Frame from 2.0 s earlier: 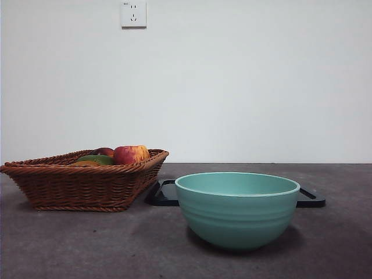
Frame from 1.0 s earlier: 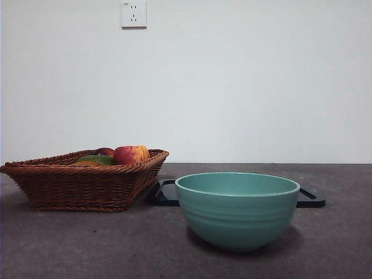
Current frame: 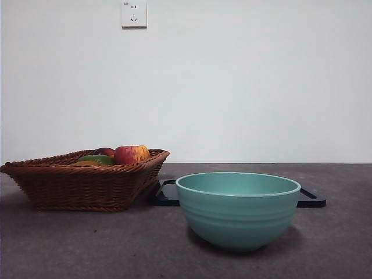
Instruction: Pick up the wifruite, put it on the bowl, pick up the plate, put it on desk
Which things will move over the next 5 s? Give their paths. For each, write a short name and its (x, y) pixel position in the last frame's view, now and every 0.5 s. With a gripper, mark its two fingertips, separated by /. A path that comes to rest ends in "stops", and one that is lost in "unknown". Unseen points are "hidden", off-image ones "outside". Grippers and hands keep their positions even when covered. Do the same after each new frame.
orange-brown kiwifruit: (85, 177) (85, 177) (85, 177) (85, 177) (85, 177) (105, 124) (185, 126) (228, 182) (236, 209) (242, 212) (242, 212)
left gripper: outside outside outside (44, 102)/(87, 85) (62, 158)/(97, 150) (87, 126)/(126, 125) (164, 125)/(215, 129) (207, 184)/(258, 186) (223, 195)/(274, 196) (196, 98)/(240, 86) outside

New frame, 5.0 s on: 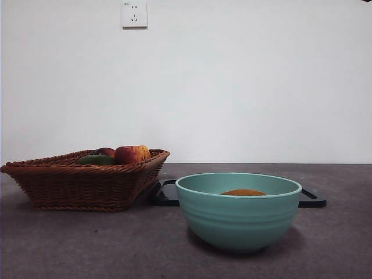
orange-brown kiwifruit: (242, 212) (242, 212) (242, 212) (242, 212) (242, 212) hidden (229, 144) (230, 165) (230, 175) hidden hidden
teal bowl: (238, 212) (238, 212) (238, 212) (238, 212) (238, 212) (225, 177) (222, 149) (226, 165) (227, 174) stops
right gripper: (366, 1)/(371, 37) (366, 1)/(371, 38) (338, 31)/(362, 70) (290, 109)/(329, 135) (272, 178)/(293, 188) (258, 162)/(269, 166) (251, 136)/(259, 139) (252, 155)/(258, 157) (250, 165)/(260, 167) (243, 166)/(263, 170) (244, 101)/(267, 105)

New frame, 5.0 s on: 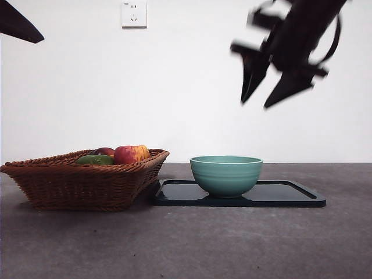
left gripper: (42, 40)/(65, 0) (42, 40)/(65, 0) (42, 40)/(65, 0) (42, 40)/(65, 0) (42, 40)/(65, 0) (43, 40)/(66, 0) (83, 31)/(104, 0) (163, 64)/(190, 38) (203, 129)/(230, 121) (213, 163)/(238, 163) (217, 170)/(241, 170)
right gripper: (243, 103)/(266, 108) (273, 37)/(298, 47) (310, 7)/(334, 27) (335, 11)/(357, 42) (339, 12)/(360, 45) (338, 12)/(360, 45) (338, 12)/(360, 45) (338, 12)/(360, 45) (342, 14)/(364, 48) (351, 19)/(371, 51) (352, 20)/(371, 52)

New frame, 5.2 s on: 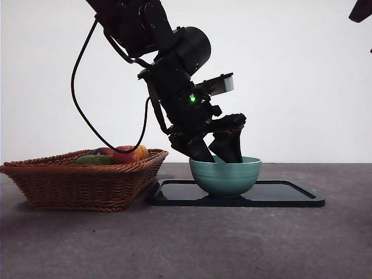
orange-brown kiwifruit: hidden (225, 177) hidden (207, 98) (121, 32) (94, 126) (102, 175) stops
left gripper: (219, 171)/(242, 171) (218, 174)/(241, 173) (219, 162)/(238, 160) (195, 92)/(218, 91) (107, 25)/(135, 23) (78, 120)/(109, 118) (84, 150)/(116, 147) (77, 106)/(111, 88) (69, 60)/(96, 17) stops
right gripper: (352, 20)/(371, 52) (354, 20)/(371, 52) (359, 19)/(371, 52) (361, 17)/(371, 50) (360, 17)/(371, 50) (359, 16)/(371, 49) (359, 16)/(371, 49) (359, 16)/(371, 49) (359, 16)/(371, 49) (333, 14)/(359, 42) (262, 66)/(289, 78)

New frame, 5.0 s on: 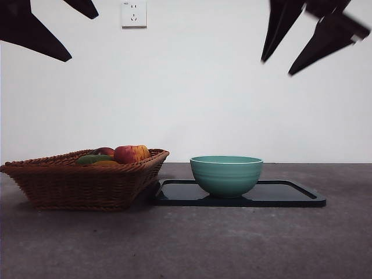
teal bowl: (226, 176) (226, 176) (226, 175) (232, 126) (239, 85) (239, 156) (233, 208) stops
left gripper: (69, 60)/(96, 17) (68, 60)/(95, 18) (66, 61)/(94, 19) (65, 62)/(92, 19) (64, 63)/(90, 20) (63, 63)/(90, 20) (63, 63)/(90, 20) (63, 63)/(90, 20) (62, 64)/(89, 22) (67, 56)/(84, 30) (73, 46)/(78, 40)
right gripper: (263, 62)/(290, 75) (248, 130)/(273, 137) (246, 164)/(264, 168) (260, 116)/(267, 119) (271, 72)/(280, 77) (271, 137)/(283, 141) (266, 190)/(279, 193) (264, 140)/(298, 148) (336, 37)/(356, 63) (370, 13)/(371, 47) outside

